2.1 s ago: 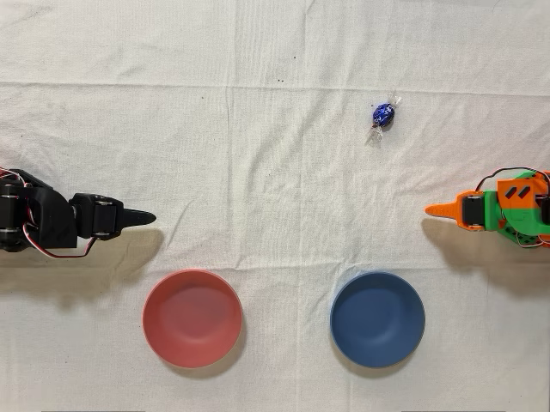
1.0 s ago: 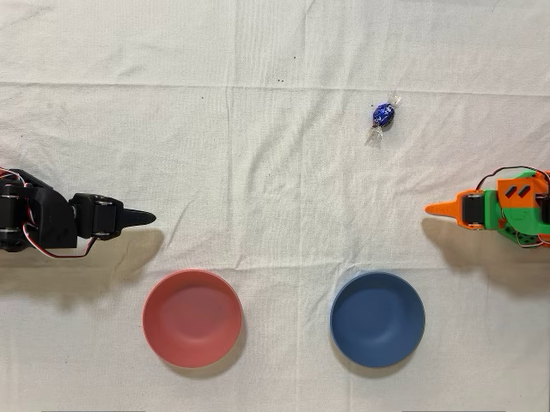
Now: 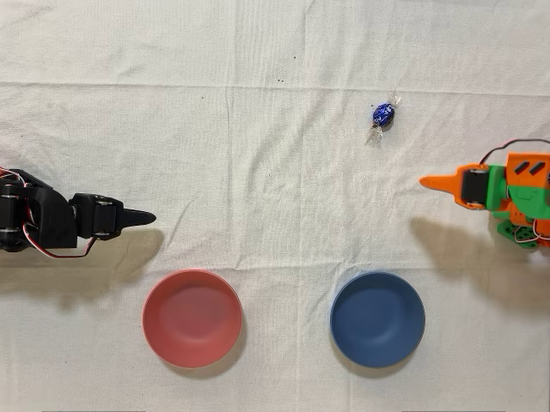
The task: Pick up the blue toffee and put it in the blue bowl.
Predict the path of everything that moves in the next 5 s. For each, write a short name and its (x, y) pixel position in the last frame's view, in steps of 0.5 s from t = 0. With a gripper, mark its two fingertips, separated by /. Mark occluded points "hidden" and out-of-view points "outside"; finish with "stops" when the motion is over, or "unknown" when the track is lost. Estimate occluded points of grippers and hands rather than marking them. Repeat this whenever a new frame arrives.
blue wrapped toffee: (383, 116) (383, 116) (383, 116) (383, 116) (383, 116) (383, 116) (382, 116) (380, 116) (380, 117) (384, 136) (386, 161)
gripper: (412, 181)/(412, 181) (403, 140)/(403, 140) (399, 99)/(399, 99) (394, 83)/(395, 84) (388, 84)/(406, 96) (381, 100)/(404, 112) (376, 110)/(400, 121) (372, 114)/(396, 125) (370, 113)/(387, 121) (369, 111)/(380, 116) (375, 127)/(386, 128)

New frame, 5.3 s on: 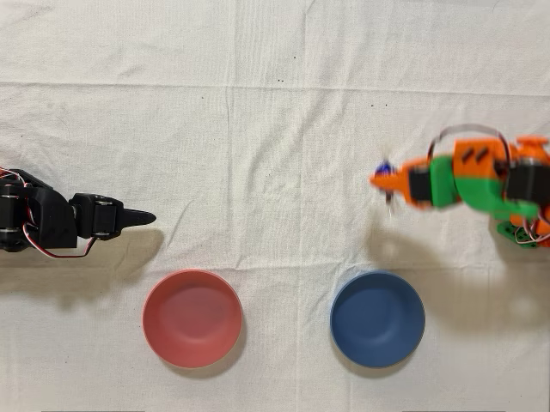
blue wrapped toffee: (387, 176) (390, 238) (392, 300) (382, 324) (362, 321) (354, 320) stops
gripper: (371, 176)/(381, 172) (381, 294)/(388, 284) (390, 344)/(396, 332) (377, 334)/(383, 323) (368, 330)/(376, 317) (373, 329)/(391, 301) (371, 313)/(374, 310) (385, 265)/(385, 265) (434, 208)/(434, 208) (437, 205)/(437, 205) (415, 206)/(415, 206)

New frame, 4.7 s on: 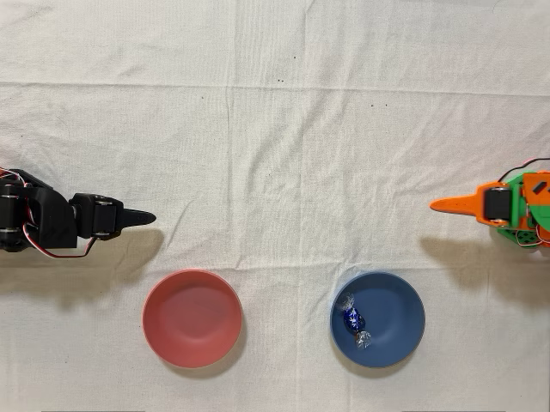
gripper: (429, 205)/(429, 205) (412, 207)/(412, 208) (418, 210)/(418, 210) stops

